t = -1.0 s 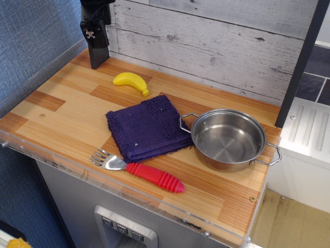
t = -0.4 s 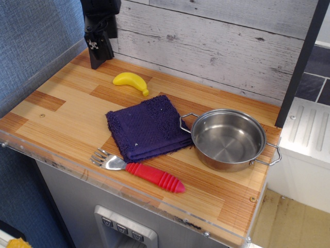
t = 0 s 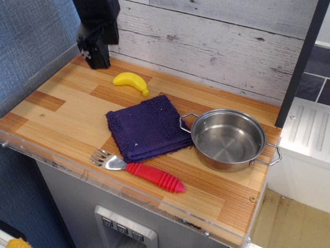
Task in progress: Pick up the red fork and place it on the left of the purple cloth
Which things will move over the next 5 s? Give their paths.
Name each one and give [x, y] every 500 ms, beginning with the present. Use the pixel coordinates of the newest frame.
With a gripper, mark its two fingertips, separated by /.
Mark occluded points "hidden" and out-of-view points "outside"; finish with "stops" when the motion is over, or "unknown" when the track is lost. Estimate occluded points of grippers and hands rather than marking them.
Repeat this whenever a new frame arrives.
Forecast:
red-handled fork: [139, 171] [139, 171] [139, 171] [139, 171] [139, 171] [139, 171] [140, 169] [136, 154] [131, 129] [120, 79] [92, 70]
black robot gripper: [101, 68]/[112, 44] [102, 104]/[118, 77] [110, 148]/[130, 117] [130, 175]/[151, 144] [144, 191]/[163, 161] [146, 192]/[163, 167] [150, 187]/[157, 174] [146, 172]/[153, 157] [140, 146]/[147, 132] [130, 92]/[135, 78] [104, 79]/[105, 68]

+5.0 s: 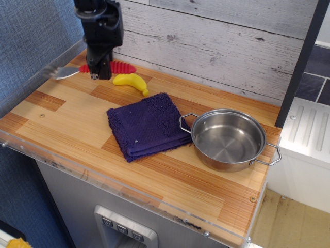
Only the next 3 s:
red-handled fork: [92, 70] [78, 93] [75, 108] stops
black robot gripper: [104, 79]/[105, 68] [93, 101]/[93, 90] [90, 115]/[91, 103] [94, 117]/[92, 101] [102, 121]/[94, 97] [99, 103]/[90, 76] [92, 82]/[82, 53]

